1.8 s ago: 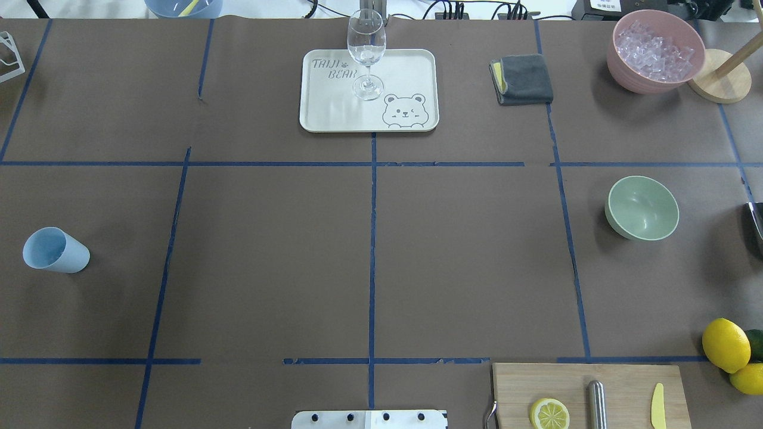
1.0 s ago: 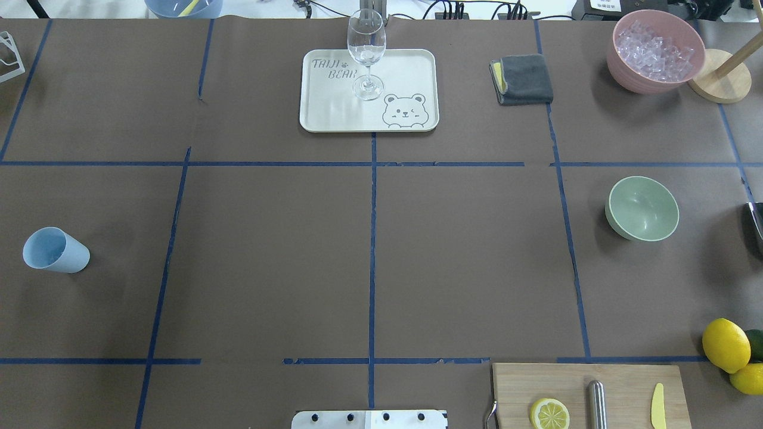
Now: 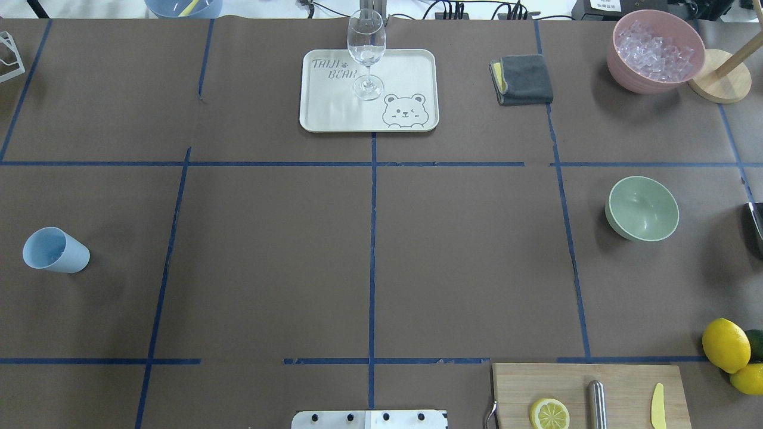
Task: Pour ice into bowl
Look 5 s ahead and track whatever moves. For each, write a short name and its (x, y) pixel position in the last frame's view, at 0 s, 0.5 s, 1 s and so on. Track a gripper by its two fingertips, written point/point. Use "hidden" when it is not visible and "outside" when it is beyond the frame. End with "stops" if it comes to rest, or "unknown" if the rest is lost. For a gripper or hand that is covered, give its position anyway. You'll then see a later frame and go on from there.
green bowl: (641, 209) (641, 209) (641, 209) (641, 209) (639, 208) (591, 202) (503, 191) (443, 197) (387, 205) (331, 214) (319, 217)
robot's right gripper: outside (734, 190)/outside (667, 193)/(706, 192) (648, 211)/(684, 211) (657, 214)/(663, 214) (648, 205)/(650, 205) (542, 201)/(544, 201) (397, 219)/(399, 220) (350, 230)/(352, 231) (344, 231)/(354, 237) (332, 203)/(373, 226)

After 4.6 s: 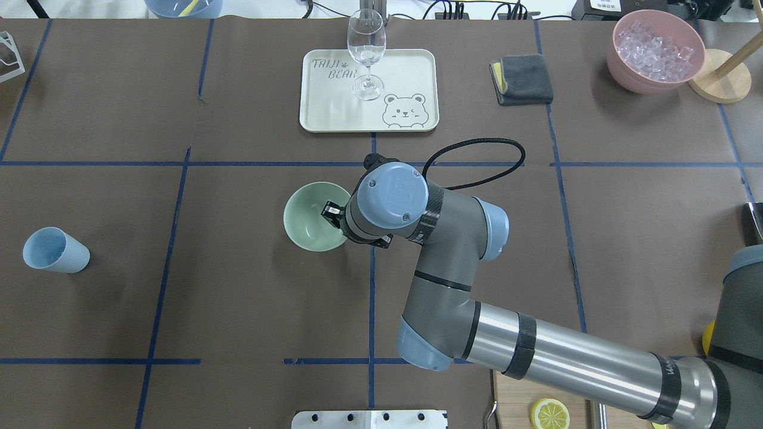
robot's left gripper: outside outside outside/(9, 198) outside/(22, 221) outside/(41, 251) (1, 270)/(51, 266) (10, 269)/(60, 268) (30, 273)/(78, 272) (38, 273)/(85, 273) (31, 260)/(78, 259) (38, 250)/(85, 247)
robot's right gripper: (339, 229)/(358, 239) (344, 191)/(385, 216) (408, 168)/(449, 195) (427, 164)/(468, 190) (431, 165)/(471, 190) (432, 165)/(472, 190) (433, 165)/(473, 190) stops

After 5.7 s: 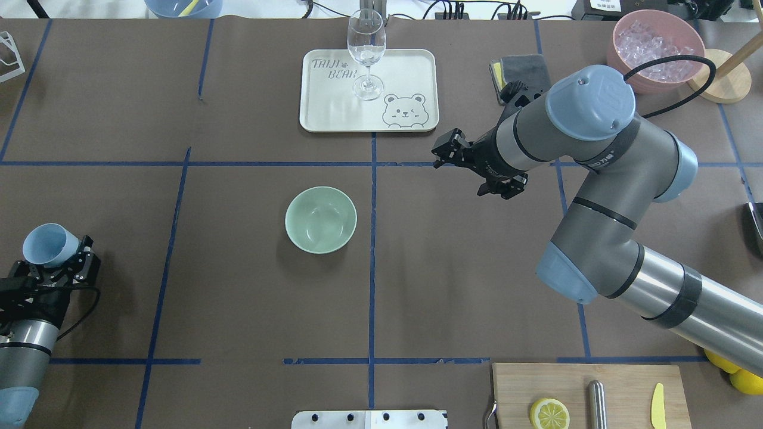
light blue cup: (52, 245) (54, 237) (85, 225) (158, 215) (211, 209) (265, 204) (277, 206) (279, 210) (289, 199) (290, 197) (282, 196)
small batch of ice cubes: hidden hidden hidden (161, 222) (211, 216) (261, 211) (277, 214) hidden (316, 218) (319, 222) (322, 225)
robot's left gripper: (42, 243)/(86, 239) (45, 232)/(80, 230) (74, 219)/(108, 221) (164, 201)/(198, 211) (230, 195)/(263, 210) (254, 185)/(281, 206) (267, 179)/(280, 204) (281, 183)/(281, 207) (298, 177)/(286, 199) stops
robot's right gripper: (438, 165)/(478, 190) (437, 166)/(477, 191) (438, 166)/(477, 191) (443, 163)/(482, 188) (465, 162)/(504, 187) stops

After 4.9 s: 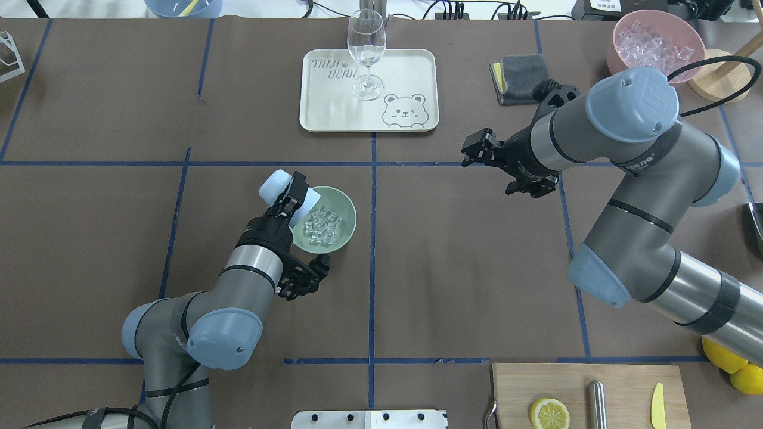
light blue cup: (290, 195) (253, 196) (208, 195) (165, 195) (131, 205) (78, 219) (45, 222) (53, 232) (59, 240) (58, 242) (52, 243)
robot's left gripper: (299, 174)/(282, 195) (266, 168)/(268, 196) (188, 175)/(215, 198) (146, 185)/(182, 198) (116, 211)/(150, 215) (65, 217)/(96, 216) (37, 217)/(69, 215) (51, 228)/(83, 228) (56, 235)/(88, 235) (56, 239)/(87, 239) (48, 239)/(79, 238)

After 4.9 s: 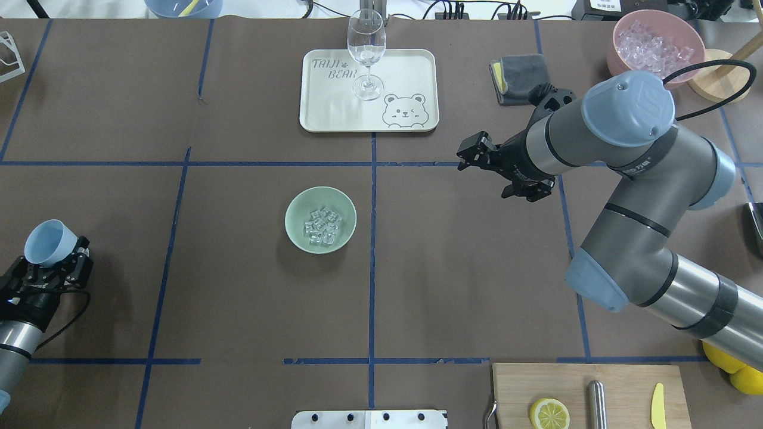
light blue cup: (52, 243) (49, 243) (46, 244) (40, 247) stops
robot's left gripper: (50, 239)/(81, 239) (44, 238)/(76, 237) (42, 238)/(74, 238) (27, 242)/(73, 242) (23, 249)/(69, 249) (20, 265)/(64, 266) (24, 279)/(67, 284) (16, 294)/(59, 305) outside/(35, 324) outside/(11, 304) outside/(1, 260)
robot's right gripper: (462, 167)/(501, 192) (460, 167)/(500, 192) (460, 166)/(499, 192) (460, 167)/(500, 192) (460, 168)/(500, 193) (460, 167)/(500, 193) (459, 167)/(499, 192) (459, 167)/(499, 192) (456, 171)/(496, 196) (429, 191)/(470, 214) (390, 206)/(431, 228)

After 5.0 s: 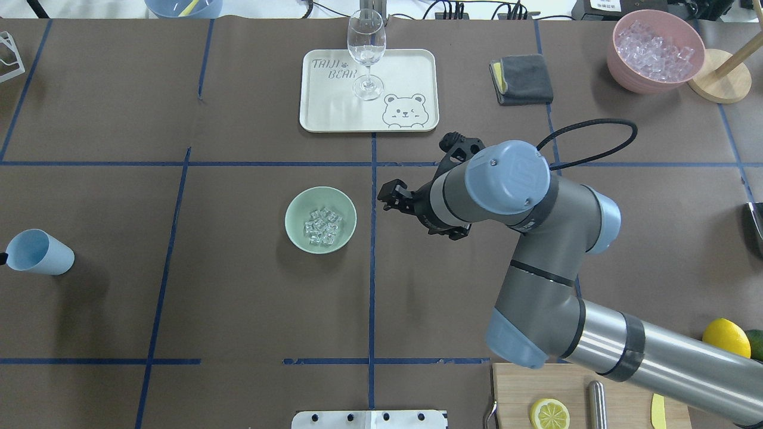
green bowl: (321, 219) (321, 219) (321, 219) (321, 219) (319, 218) (328, 204) (414, 205) (535, 213) (641, 221) (660, 227) (655, 224)
small batch of ice cubes: (322, 225) (322, 225) (322, 225) (322, 225) (320, 224) (328, 213) (410, 214) (524, 222) (624, 230) (642, 235) (637, 232)
robot's left gripper: outside/(1, 257) outside/(11, 212) outside outside stops
robot's right gripper: (388, 207)/(429, 229) (350, 216)/(391, 235) (334, 214)/(374, 231) (336, 223)/(368, 234) (349, 229)/(352, 230) (369, 211)/(371, 212) (463, 199)/(465, 200) (583, 211)/(585, 211) (667, 231)/(669, 231) (678, 235)/(680, 236) (669, 230)/(671, 231)

